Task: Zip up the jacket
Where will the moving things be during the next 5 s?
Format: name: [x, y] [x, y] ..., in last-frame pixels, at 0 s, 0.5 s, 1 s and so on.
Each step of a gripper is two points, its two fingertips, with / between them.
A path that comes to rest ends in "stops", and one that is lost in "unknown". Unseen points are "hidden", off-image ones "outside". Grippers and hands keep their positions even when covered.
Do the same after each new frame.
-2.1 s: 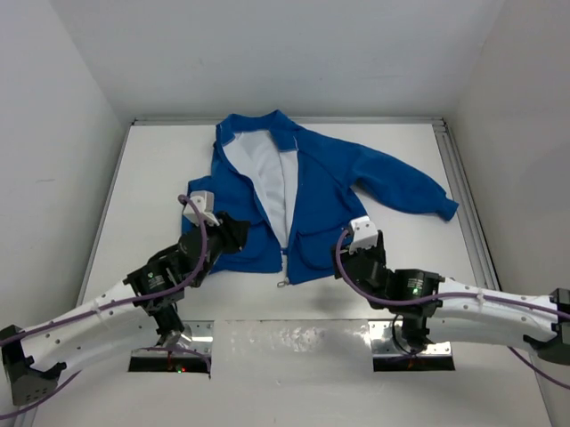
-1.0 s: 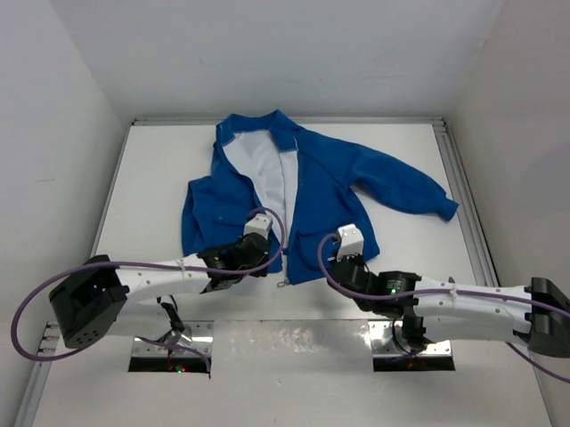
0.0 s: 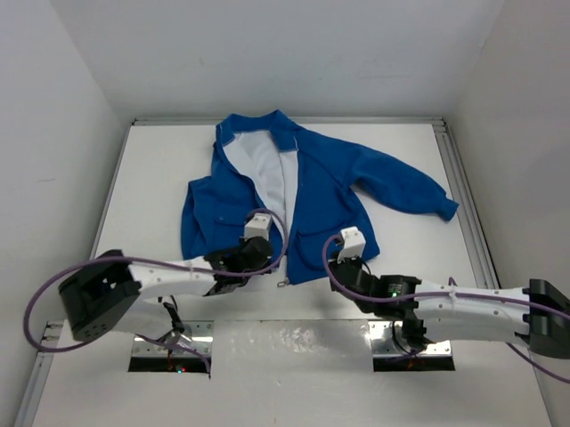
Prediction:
robot's left gripper: [267, 254]/[267, 254] [261, 241]/[261, 241] [258, 239]/[258, 239] [258, 243]/[258, 243] [258, 245]/[258, 245] [259, 249]/[259, 249] [254, 248]/[260, 249] [252, 244]/[258, 246] [258, 247]/[263, 249] [262, 244]/[262, 244] [257, 245]/[263, 247]
robot's right gripper: [328, 264]/[328, 264] [281, 246]/[301, 244] [261, 247]/[275, 244] [261, 246]/[274, 241] [260, 244]/[270, 241] [263, 239]/[263, 239] [259, 233]/[259, 233] [262, 233]/[262, 233] [261, 235]/[261, 235] stops

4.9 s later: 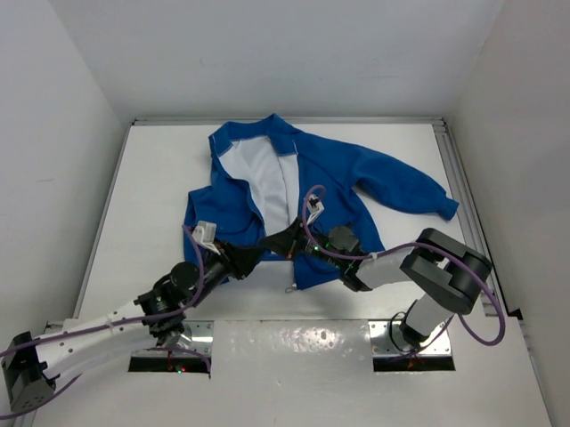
robot's left gripper: [258, 245]/[262, 247] [261, 245]/[268, 247] [266, 241]/[267, 241] [266, 239]/[266, 239] [253, 246]/[262, 247] [251, 244]/[261, 247] [231, 233]/[241, 235] [247, 239]/[256, 240] [256, 239]/[261, 240] [258, 238]/[258, 238] [256, 233]/[256, 233]
robot's right gripper: [261, 240]/[261, 240] [262, 238]/[262, 238] [265, 237]/[265, 237] [266, 235]/[266, 235] [292, 271]/[292, 271] [265, 244]/[265, 244] [247, 219]/[247, 219] [255, 229]/[255, 229] [256, 231]/[256, 231] [256, 231]/[256, 231] [260, 235]/[262, 239]

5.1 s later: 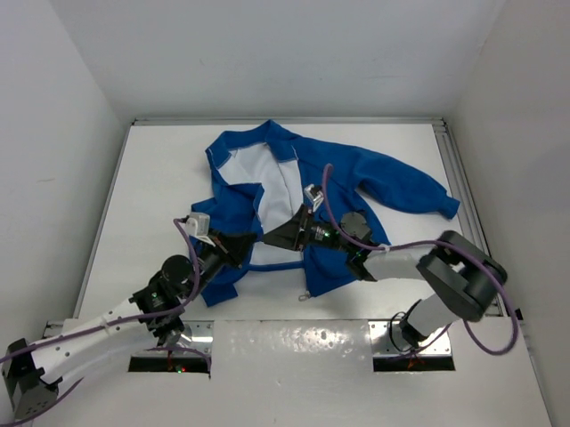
robot's left gripper: [254, 231]/[254, 231] [249, 218]/[249, 218] [259, 215]/[259, 215] [259, 215]/[259, 215] [256, 214]/[256, 214] [250, 211]/[250, 211] [249, 212]/[249, 212] [249, 212]/[249, 212] [257, 217]/[257, 217] [265, 222]/[265, 222] [269, 223]/[269, 223]
robot's right gripper: [262, 236]/[265, 238] [299, 248]/[299, 248] [321, 284]/[328, 281] [316, 288]/[329, 281] [313, 290]/[325, 283] [311, 287]/[323, 279] [309, 288]/[319, 281] [308, 283]/[308, 283] [302, 257]/[302, 257] [300, 229]/[300, 229] [295, 228]/[295, 228]

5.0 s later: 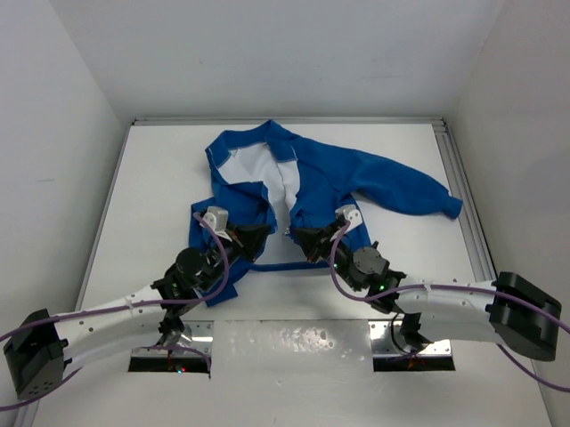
robot's left gripper: [269, 223]/[269, 223] [271, 225]/[271, 225] [274, 226]/[274, 226] [274, 226]/[274, 226] [274, 226]/[274, 226] [275, 226]/[275, 226] [276, 227]/[276, 227] [278, 229]/[278, 229] [282, 229]/[282, 229] [286, 227]/[286, 227] [284, 232]/[284, 232]

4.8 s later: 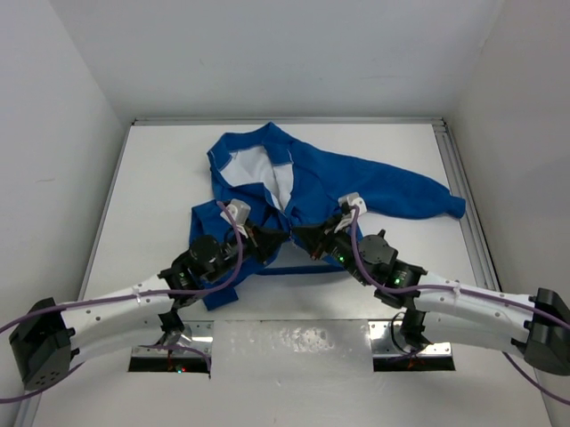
robot's left gripper: [287, 232]/[287, 232] [280, 235]/[280, 235] [283, 246]/[283, 246] [283, 249]/[283, 249] [285, 258]/[285, 258] [287, 264]/[287, 264] stops
robot's right gripper: [294, 226]/[294, 226] [292, 227]/[292, 227] [290, 228]/[290, 228] [293, 232]/[293, 232] [299, 240]/[307, 237] [302, 259]/[302, 259] [286, 301]/[295, 286] [288, 280]/[298, 272] [285, 276]/[295, 270] [285, 280]/[293, 276] [288, 278]/[290, 277]

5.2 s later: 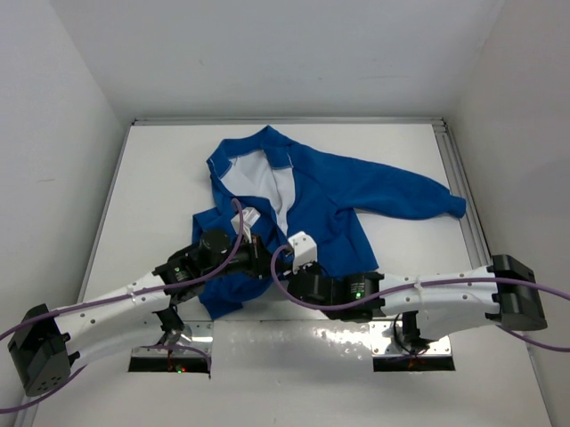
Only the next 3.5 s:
blue jacket with white lining: [302, 214] [302, 214] [302, 215] [303, 218] [298, 225] [304, 222] [319, 214] [320, 214]
robot's left gripper: [285, 263]/[285, 263] [283, 267]/[283, 267] [275, 275]/[275, 275] [268, 282]/[268, 282] [228, 250]/[228, 250] [203, 237]/[203, 237] [189, 220]/[217, 215] [199, 214]/[225, 211]
robot's right gripper: [290, 276]/[290, 276] [296, 267]/[296, 267] [284, 256]/[284, 256] [291, 214]/[291, 214] [320, 134]/[320, 134] [337, 102]/[337, 102] [368, 99]/[396, 108] [359, 165]/[388, 169]

